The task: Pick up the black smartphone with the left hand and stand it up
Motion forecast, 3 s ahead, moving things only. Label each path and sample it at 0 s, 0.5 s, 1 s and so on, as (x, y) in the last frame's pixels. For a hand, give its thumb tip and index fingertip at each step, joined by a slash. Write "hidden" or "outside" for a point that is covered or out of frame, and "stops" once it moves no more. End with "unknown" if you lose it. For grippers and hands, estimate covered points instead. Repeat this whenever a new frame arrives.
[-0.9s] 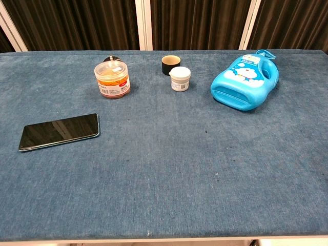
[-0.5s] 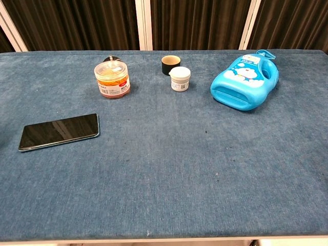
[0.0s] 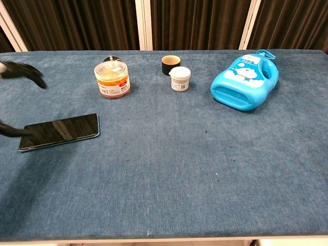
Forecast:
black smartphone: (60, 132) (60, 132) (60, 132) (59, 128) (55, 125) (55, 132) (60, 124)
left robot hand: (33, 133)/(46, 88) (55, 149)/(62, 111) (61, 150)/(64, 120) (57, 143)/(64, 126) (45, 135)/(59, 124) (46, 137)/(66, 128) (52, 124)/(69, 110)

